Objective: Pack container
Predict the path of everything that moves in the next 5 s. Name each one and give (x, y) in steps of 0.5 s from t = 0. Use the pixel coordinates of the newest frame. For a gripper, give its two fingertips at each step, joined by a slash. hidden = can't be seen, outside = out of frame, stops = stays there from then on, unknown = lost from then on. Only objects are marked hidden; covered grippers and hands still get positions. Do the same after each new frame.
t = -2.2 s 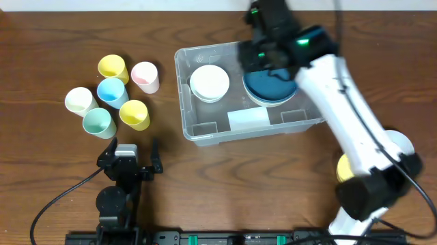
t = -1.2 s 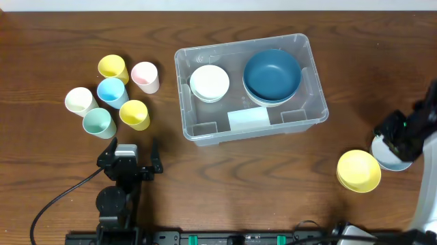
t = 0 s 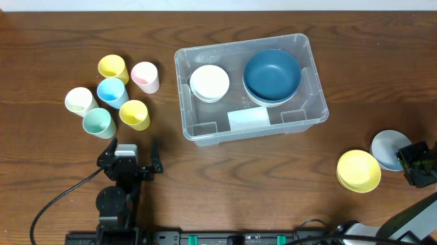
small pale blue bowl: (391, 150) (392, 148) (397, 130) (383, 82) (308, 34) (257, 50) (210, 66) (209, 79) (208, 84) stops
robot's right gripper: (402, 160)/(409, 174) (400, 165)/(403, 170) (405, 153)/(405, 153) (409, 90)/(409, 90) (303, 27)/(303, 27) (238, 51)/(238, 51) (229, 65)/(229, 65) (228, 76)/(228, 76) (214, 84)/(229, 82) (216, 58)/(234, 56) (343, 57)/(366, 64)

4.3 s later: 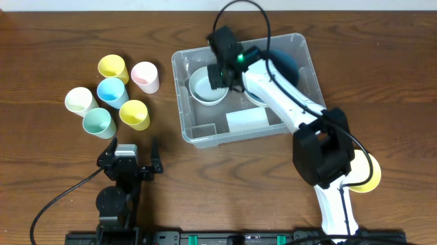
small yellow bowl: (358, 171) (358, 171) (358, 171) (358, 171) (358, 171) (358, 171) (356, 168) (350, 164) (351, 136) (301, 109) (251, 82)
robot's right gripper: (214, 79)/(228, 76) (278, 47)/(299, 49) (374, 79)/(396, 90) (362, 141)/(378, 154) (364, 165)/(376, 179) (365, 175)/(376, 189) (362, 182)/(369, 190) (362, 185)/(362, 185) (383, 139)/(383, 139) (324, 78)/(324, 78) (248, 70)/(248, 70)

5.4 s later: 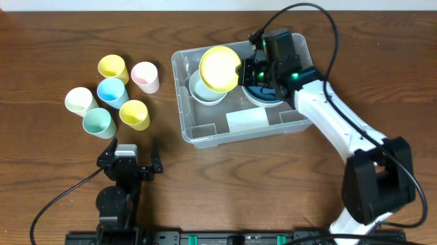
small yellow bowl: (220, 69) (213, 77) (208, 83) (209, 82) (209, 82) (209, 82) (211, 83) (212, 83) stops
robot's right gripper: (237, 72)/(237, 72) (228, 80)/(228, 80) (223, 80)/(231, 80) (228, 87)/(236, 87) (287, 97)/(299, 98) (304, 110)/(316, 112) (308, 117)/(317, 118) (311, 123)/(318, 124) (310, 126)/(317, 128) (308, 122)/(316, 125) (331, 67)/(360, 80)

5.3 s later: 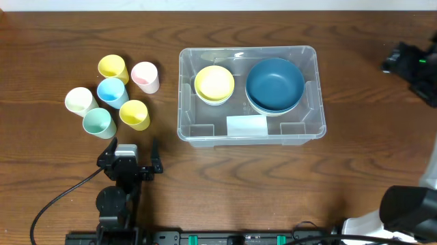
yellow cup: (135, 115) (135, 115) (135, 115) (135, 115) (135, 115) (135, 115) (135, 115) (134, 114) (131, 107) (128, 101) hidden
robot's left gripper: (118, 138)/(153, 139) (118, 138)/(153, 139) (118, 138)/(153, 139) (122, 139)/(152, 137) (108, 128)/(143, 123) (121, 110)/(154, 99) (137, 114)/(162, 108) (141, 111)/(161, 108) (152, 115)/(154, 115) (147, 112)/(148, 112) (197, 89)/(198, 89)
robot's right gripper: (391, 66)/(424, 92) (403, 69)/(436, 96) (407, 67)/outside outside (435, 68)/outside stops

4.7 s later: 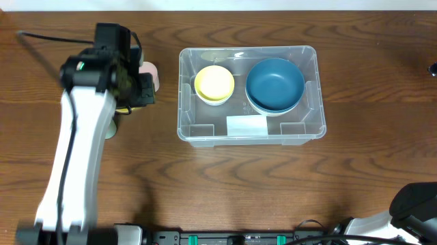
yellow cup: (127, 98) hidden hidden hidden hidden hidden hidden (242, 112) stops
robot's left gripper: (147, 90)/(147, 90) (227, 97)/(228, 98) (248, 112)/(248, 112) (248, 117)/(249, 118) (250, 117)/(250, 117) (251, 118)/(251, 119) (249, 116)/(257, 120) (244, 111)/(256, 117) (161, 67)/(184, 70) (97, 100)/(116, 93) (106, 117)/(124, 111)

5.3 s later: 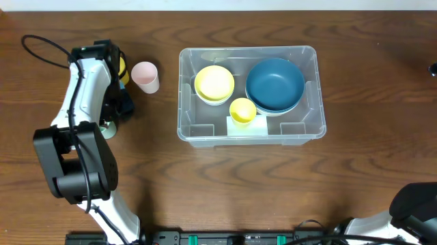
mint green cup: (100, 123) (105, 123) (106, 131) (133, 123) hidden hidden hidden hidden (244, 111) stops
robot's left gripper: (112, 124)/(126, 119) (119, 125)/(125, 122) (122, 126)/(122, 126) (149, 117)/(150, 117) (198, 92)/(199, 92) (245, 109)/(245, 110) (254, 114)/(255, 115) (251, 113)/(257, 118) (224, 100)/(244, 110) (97, 66)/(121, 60) (111, 87)/(127, 83)

